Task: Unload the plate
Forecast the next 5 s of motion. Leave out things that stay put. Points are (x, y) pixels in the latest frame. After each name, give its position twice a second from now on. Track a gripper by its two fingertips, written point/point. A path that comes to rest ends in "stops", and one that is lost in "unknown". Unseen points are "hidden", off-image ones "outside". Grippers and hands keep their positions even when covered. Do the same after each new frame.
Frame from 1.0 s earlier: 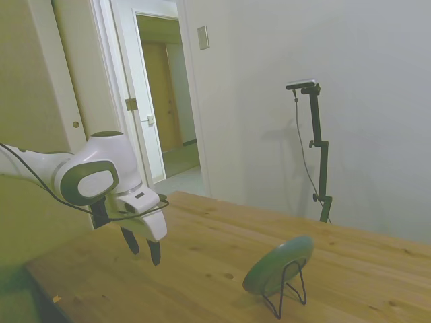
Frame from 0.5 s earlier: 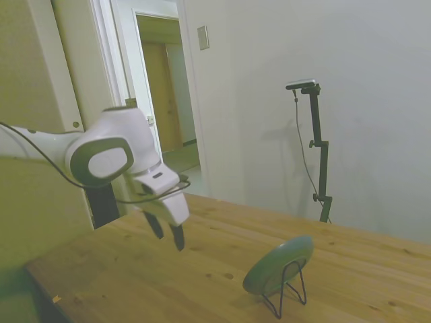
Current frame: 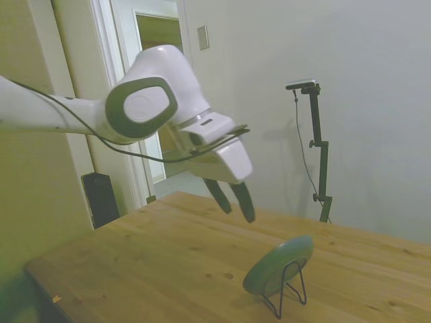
green plate: (278, 265) (278, 265) (278, 265) (278, 265) (278, 265) (278, 265) (277, 263) (278, 256) (274, 214) (269, 209) (268, 216)
gripper: (256, 221)/(235, 213) (286, 231)/(264, 221) (297, 241)/(276, 232) (298, 255)/(276, 246) (299, 260)/(277, 251) (298, 259)/(282, 253) (292, 256)/(289, 255) (290, 249)/(290, 249) (289, 208)/(289, 208) (278, 208)/(277, 208) (276, 229)/(276, 229)

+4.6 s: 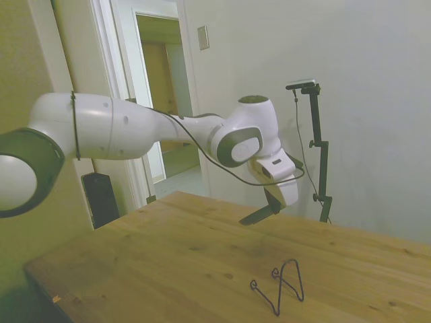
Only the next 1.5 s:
green plate: (267, 210) (268, 218) (268, 225) (269, 231)
gripper: (276, 211)/(276, 211) (277, 231)/(277, 231) (282, 240)/(281, 239) (276, 217)/(269, 209)

